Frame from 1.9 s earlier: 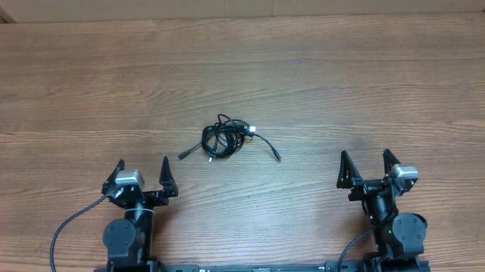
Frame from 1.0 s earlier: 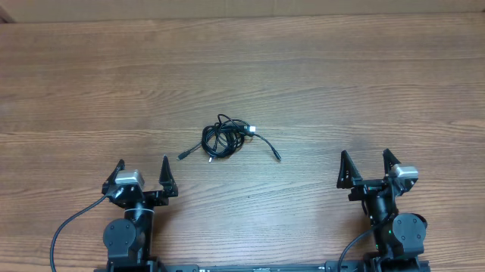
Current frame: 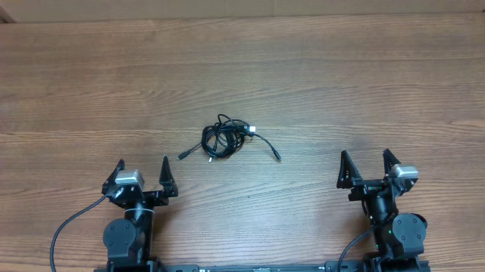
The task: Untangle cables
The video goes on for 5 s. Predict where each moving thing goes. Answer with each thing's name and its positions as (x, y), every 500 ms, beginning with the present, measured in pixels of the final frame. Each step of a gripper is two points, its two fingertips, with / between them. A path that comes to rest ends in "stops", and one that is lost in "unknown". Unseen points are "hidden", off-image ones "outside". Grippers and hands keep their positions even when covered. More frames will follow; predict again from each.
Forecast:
robot's left gripper: (125, 161)/(165, 158) (125, 161)/(165, 158) (125, 161)/(165, 158) (125, 161)/(165, 158) (125, 161)/(165, 158) (129, 159)/(168, 157) (127, 156)/(167, 153) (135, 137)/(173, 132) (166, 105)/(204, 105) (181, 111)/(216, 108) (199, 114)/(233, 109)
robot's right gripper: (345, 153)/(383, 151) (345, 153)/(383, 151) (345, 153)/(383, 151) (345, 153)/(383, 151) (345, 153)/(383, 151) (345, 153)/(383, 151) (345, 153)/(383, 151) (346, 152)/(385, 152) (341, 148)/(381, 148) (336, 142)/(374, 140) (335, 143)/(374, 140)

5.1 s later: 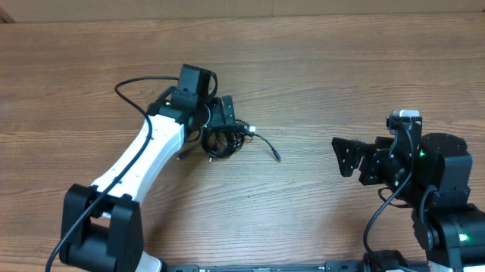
black cable with USB plug: (223, 140) (223, 140) (223, 140) (222, 140) (221, 143) (220, 148) (225, 148) (247, 137) (276, 143) (293, 141) (300, 147)
black cable with slim plug: (225, 138) (225, 138) (225, 138) (225, 139) (224, 141) (223, 148) (229, 149) (251, 139) (278, 144) (294, 142) (301, 148)
thin black cable with silver tip: (231, 138) (231, 138) (231, 138) (231, 138) (230, 143) (229, 152) (235, 154) (254, 147) (279, 153) (295, 150) (301, 156)
robot's left gripper: (196, 117)/(230, 111) (195, 131)/(228, 127) (202, 116)/(236, 113) (206, 116)/(239, 113) (195, 136)/(225, 133) (197, 149)/(217, 147) (208, 149)/(209, 149) (242, 129)/(243, 129) (268, 134)/(268, 134) (287, 129)/(287, 129) (294, 138)/(294, 138)
robot's right gripper: (335, 143)/(374, 140) (335, 143)/(373, 140) (335, 144)/(373, 141) (335, 144)/(373, 141) (334, 145)/(373, 142) (334, 146)/(372, 143) (334, 147)/(372, 144) (320, 148)/(354, 143) (301, 149)/(322, 147) (309, 153)/(322, 153) (316, 143)/(324, 143)

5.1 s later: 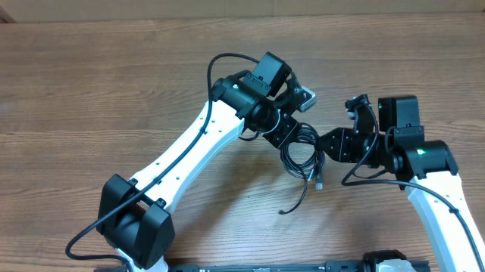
black cable with USB plug: (301, 150) (293, 139) (290, 135) (296, 136) (296, 127) (289, 125) (282, 127) (282, 128) (290, 134) stops
black cable with slim plug: (302, 150) (294, 140) (292, 136) (298, 137) (300, 125) (292, 120) (286, 120) (285, 121) (293, 128) stops
thin black cable with silver tip: (302, 158) (293, 148) (291, 144) (298, 146) (296, 131) (292, 138) (299, 153) (299, 154) (306, 158) stops
robot's left gripper: (294, 138)/(294, 138) (288, 128)/(288, 128) (282, 122)/(282, 122) (290, 126)/(290, 127) (285, 116)/(285, 116) (279, 111)/(279, 111) (276, 111)/(276, 111) (269, 108)/(269, 109) (285, 118)/(285, 118) stops
robot's right gripper: (320, 143)/(324, 143) (314, 143)/(331, 144) (307, 140)/(322, 140) (321, 140)/(321, 140) (358, 159)/(358, 159) (324, 129)/(341, 132) (305, 128)/(318, 126) (306, 126)/(321, 125) (313, 132)/(318, 131) (318, 130)/(325, 130) (303, 135)/(312, 132)

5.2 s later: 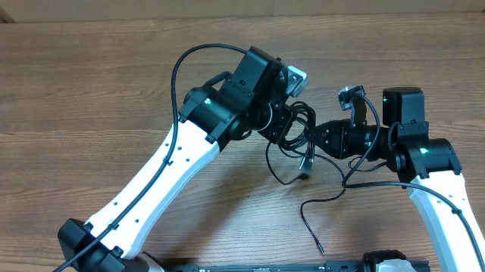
black cable with USB plug: (292, 136) (280, 128) (272, 121) (280, 123) (291, 128) (290, 130) (272, 124) (256, 132) (260, 137) (265, 132) (267, 131)
black cable with slim plug: (296, 131) (285, 122) (277, 116) (284, 121) (294, 126) (295, 127) (280, 125) (267, 128) (270, 137) (274, 138) (274, 138)
thin black cable with silver tip: (308, 159) (299, 157) (290, 153) (289, 151) (297, 156) (306, 159) (315, 158) (327, 164) (331, 169) (334, 170) (335, 171)
robot's left gripper: (289, 120)/(290, 120) (285, 122)/(285, 122) (267, 108)/(268, 109) (285, 112)/(286, 112) (295, 119)/(295, 119) (303, 121)/(303, 121) (253, 89)/(253, 89) (209, 78)/(214, 79) (197, 90)/(215, 90) (227, 105)/(246, 109) (239, 108)/(259, 110)
robot's right gripper: (307, 134)/(310, 133) (322, 138)/(323, 138) (358, 138)/(366, 142) (307, 123)/(324, 121) (301, 118)/(313, 120) (316, 129)/(317, 129) (359, 147)/(359, 147) (380, 136)/(380, 136) (356, 124)/(356, 124) (352, 124)/(367, 130) (319, 131)/(331, 135)

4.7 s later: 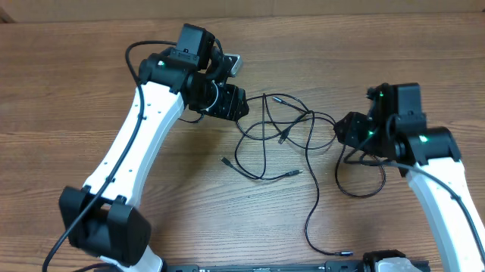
black cable with USB plug: (267, 131) (266, 132) (263, 132) (229, 112) (189, 98) (143, 99) (95, 110) (65, 140) (75, 142) (91, 133) (97, 130)
black cable with slim plug: (274, 138) (274, 138) (275, 138) (284, 141) (275, 143) (266, 146) (258, 149) stops
thin black cable with silver tip: (335, 171) (336, 171) (341, 170) (358, 145) (384, 122) (388, 115) (379, 119) (379, 121) stops
robot's left gripper: (227, 108)/(247, 111) (251, 107)/(273, 110) (266, 123)/(266, 123) (174, 98)/(174, 97) (116, 76)/(116, 76) (38, 67)/(38, 67) (57, 63)/(58, 62) outside outside (16, 110)/(45, 86) (153, 74)/(188, 72)
robot's right gripper: (337, 129)/(351, 133) (313, 133)/(324, 136) (311, 144)/(311, 144) (398, 109)/(398, 109) (472, 72)/(472, 72) outside (452, 81)/(452, 81) (449, 84)/(449, 84) (448, 87)/(448, 87) (448, 88)/(448, 88) (447, 91)/(447, 91)

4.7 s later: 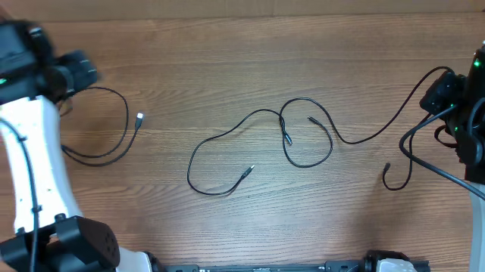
black cable with slim plug: (256, 150) (256, 150) (251, 146) (185, 122) (79, 110) (60, 125) (94, 108) (114, 100) stops
thin black cable with silver tip: (380, 125) (380, 125) (376, 123) (368, 115) (378, 115) (396, 123) (375, 120) (302, 125) (268, 131) stops
robot's left gripper: (66, 86)/(97, 68) (202, 83)/(234, 91) (243, 110)/(246, 111) (177, 72)/(178, 72) (16, 62)/(16, 62) (12, 81)/(13, 81) (64, 72)/(96, 58) (186, 64)/(217, 65) (229, 87)/(260, 91) (245, 120)/(274, 117) (252, 126)/(275, 120)
robot's right gripper: (448, 89)/(448, 89) (447, 91)/(447, 91) (447, 91)/(447, 91) (447, 91)/(447, 91) (447, 91)/(447, 91) (446, 93)/(446, 93) (412, 76)/(412, 76) (292, 99)/(297, 98) (340, 101)/(384, 107) (357, 103)/(401, 113) (358, 105)/(403, 116)

